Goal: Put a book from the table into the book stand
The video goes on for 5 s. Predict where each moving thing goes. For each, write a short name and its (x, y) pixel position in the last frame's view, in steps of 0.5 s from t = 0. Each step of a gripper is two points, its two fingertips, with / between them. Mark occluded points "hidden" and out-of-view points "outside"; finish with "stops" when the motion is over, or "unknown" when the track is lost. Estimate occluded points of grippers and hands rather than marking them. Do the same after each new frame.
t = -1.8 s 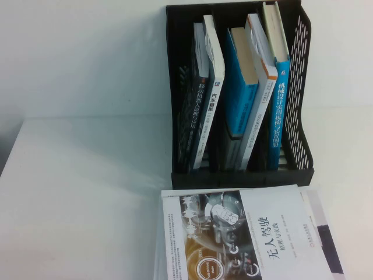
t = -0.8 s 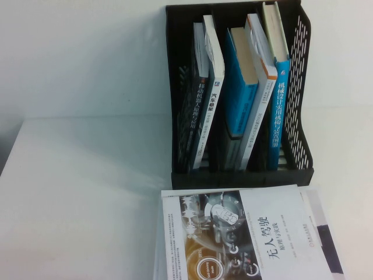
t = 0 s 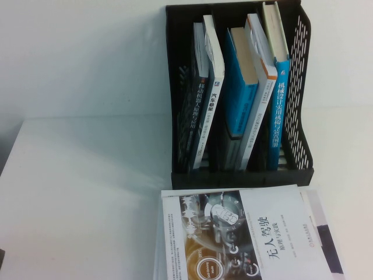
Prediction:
white book with steering wheel cover: (244, 241) (244, 241) (244, 241) (244, 241) (244, 241) (244, 241) (244, 241) (231, 241) (214, 241) (209, 241) (203, 236)
robot's left gripper: (3, 251)/(3, 251) outside outside outside (96, 177)/(96, 177) (108, 223)/(108, 223) (119, 231)/(119, 231) (121, 234)/(125, 231) (120, 248)/(134, 236) (126, 264)/(146, 246) (147, 264)/(160, 251)
robot's right gripper: outside outside outside outside outside (336, 211)/(336, 211) (325, 233)/(325, 233) (315, 240)/(315, 240) (288, 241)/(288, 241) (294, 246)/(294, 246) (284, 253)/(284, 253)

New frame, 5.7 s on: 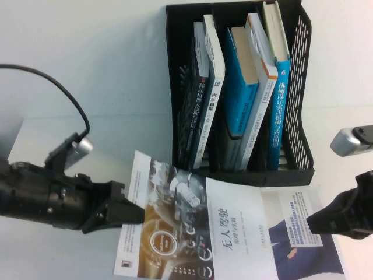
white book with steering wheel cover: (195, 230) (172, 151) (234, 89) (297, 61) (281, 51) (277, 61) (282, 86) (283, 96) stops
robot's left gripper: (140, 222)/(144, 219) (120, 112)/(127, 110) (208, 11)/(218, 10) outside outside outside outside (237, 7)/(241, 8) outside (195, 87)/(195, 87) (150, 183)/(150, 183)
robot's right gripper: (308, 225)/(308, 225) (312, 215)/(312, 215) (362, 219)/(362, 219) outside outside outside outside outside outside outside outside

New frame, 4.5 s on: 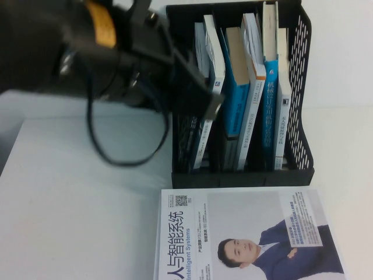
robot's left gripper: (195, 87)/(195, 87) (150, 183)/(150, 183) (121, 216)/(121, 216) outside outside outside stops

